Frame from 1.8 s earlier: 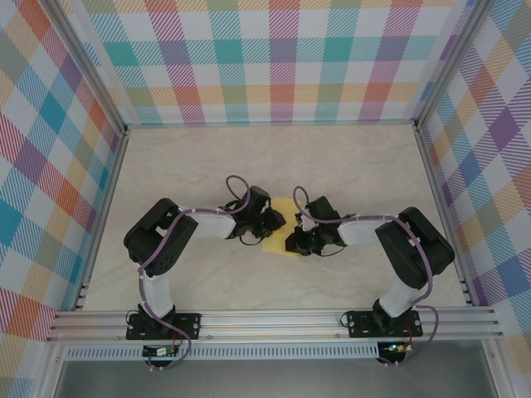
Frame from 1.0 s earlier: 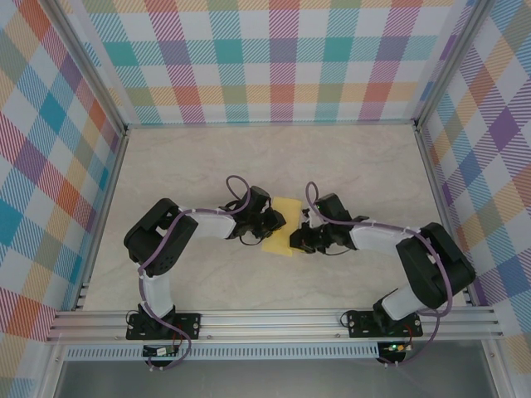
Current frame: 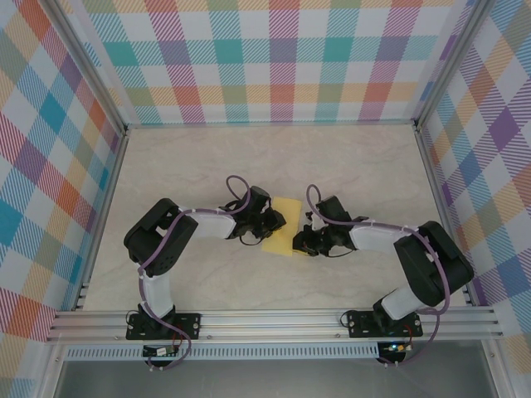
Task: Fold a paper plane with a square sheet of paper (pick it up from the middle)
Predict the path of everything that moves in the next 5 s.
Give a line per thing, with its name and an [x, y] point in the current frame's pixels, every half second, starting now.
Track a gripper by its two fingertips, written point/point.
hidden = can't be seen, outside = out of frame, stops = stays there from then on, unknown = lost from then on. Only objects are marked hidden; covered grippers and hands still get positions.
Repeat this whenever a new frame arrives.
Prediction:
robot's left gripper: [280, 228]/[284, 225] [280, 228]/[284, 224] [280, 227]/[284, 224] [280, 226]/[285, 223] [286, 234]/[290, 231] [283, 233]/[286, 232] [276, 227]/[279, 226] [267, 219]/[270, 218] [266, 212]/[269, 210] [274, 225]/[277, 224] [274, 225]/[276, 224]
robot's right gripper: [292, 248]/[294, 249] [282, 241]/[284, 243] [284, 247]/[287, 248] [285, 248]/[287, 249] [286, 248]/[287, 249] [287, 249]/[287, 249] [286, 248]/[286, 248] [286, 248]/[286, 248] [286, 247]/[287, 247] [287, 247]/[288, 247] [280, 235]/[282, 235]

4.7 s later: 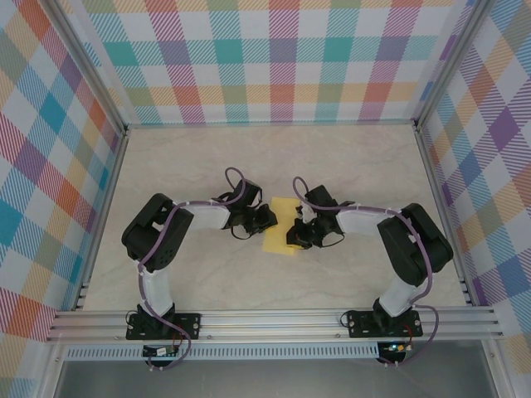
robot's right gripper: [287, 244]/[288, 245] [278, 237]/[280, 238] [276, 238]/[278, 239] [283, 248]/[286, 249] [297, 249]/[302, 252] [293, 230]/[300, 235] [292, 231]/[298, 235] stops

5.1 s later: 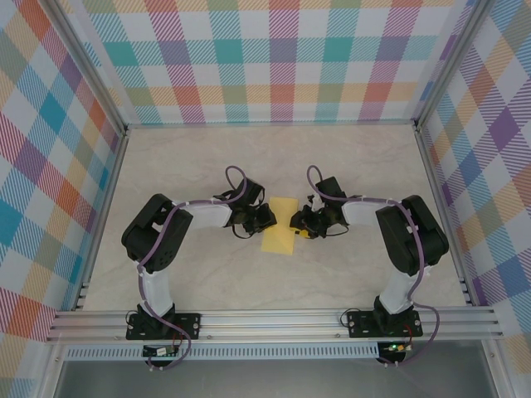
folded yellow paper: [280, 226] [280, 225] [278, 225] [277, 225] [275, 224] [275, 224] [274, 225] [273, 226] [272, 225] [274, 221] [311, 185]
robot's left gripper: [272, 225]/[274, 224] [271, 224]/[273, 223] [270, 225]/[272, 223] [268, 225]/[270, 224] [267, 225]/[269, 224] [266, 226]/[268, 225] [265, 226]/[268, 224] [263, 226]/[266, 224] [262, 225]/[267, 222] [250, 212]/[258, 207] [219, 206]/[227, 199]
robot's right gripper: [289, 228]/[295, 232] [289, 228]/[295, 232] [285, 228]/[291, 232] [285, 226]/[292, 231] [282, 223]/[288, 228] [283, 226]/[290, 230] [281, 228]/[287, 232] [278, 225]/[284, 229] [279, 227]/[282, 229] [281, 222]/[282, 223] [312, 190]/[315, 190]

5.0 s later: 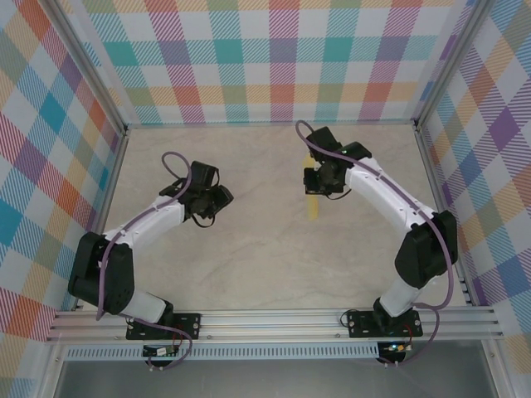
folded yellow paper: [311, 185] [293, 216] [289, 220] [289, 221] [286, 221] stops
robot's left gripper: [219, 206]/[228, 199] [195, 213]/[204, 205] [210, 220]/[218, 212] [271, 202]/[277, 198] [272, 209]/[277, 206] stops
robot's right gripper: [312, 190]/[314, 190] [285, 218]/[291, 216] [281, 223]/[288, 224] [281, 232]/[282, 233] [276, 232]/[280, 235] [300, 225]/[308, 229] [298, 232]/[306, 236] [298, 233]/[304, 236] [289, 235]/[297, 237] [283, 219]/[293, 223] [290, 230]/[301, 233]

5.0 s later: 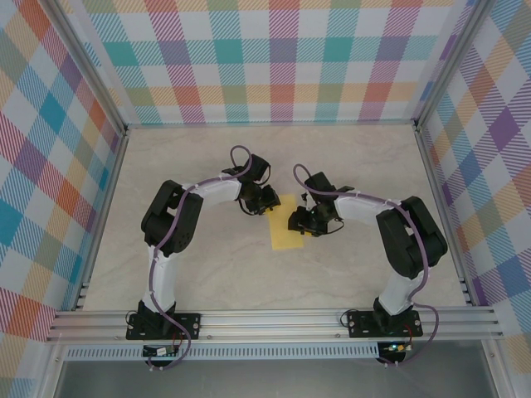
robot's left gripper: [271, 209]/[277, 207] [271, 210]/[277, 207] [272, 210]/[277, 207] [272, 210]/[277, 207] [266, 209]/[276, 205] [252, 212]/[266, 208] [278, 240]/[290, 246] [279, 245]/[288, 255] [279, 244]/[289, 257] [282, 244]/[284, 246] [282, 238]/[282, 238]
robot's right gripper: [290, 230]/[301, 233] [285, 231]/[295, 233] [281, 216]/[294, 222] [284, 214]/[292, 218] [288, 220]/[288, 220] [287, 221]/[292, 224] [287, 223]/[289, 224] [287, 222]/[289, 224] [286, 220]/[289, 222] [286, 221]/[290, 223] [291, 220]/[300, 226]

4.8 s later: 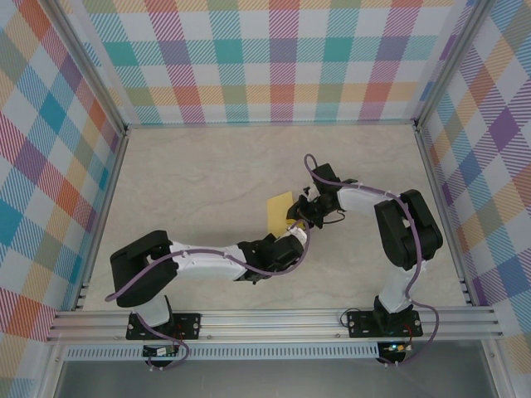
robot's left gripper: [283, 243]/[283, 243] [281, 238]/[281, 238] [269, 227]/[274, 228] [282, 207]/[283, 207] [273, 208]/[274, 208] [273, 208]/[274, 208] [275, 209]/[276, 209] [275, 209]/[276, 209] [271, 213]/[274, 213] [269, 220]/[278, 222] [275, 248]/[286, 258]
robot's right gripper: [287, 221]/[292, 225] [299, 216]/[307, 222] [296, 219]/[305, 225] [293, 224]/[301, 230] [291, 237]/[301, 243] [290, 240]/[298, 245] [280, 232]/[291, 237] [276, 219]/[287, 224] [289, 221]/[292, 222] stops

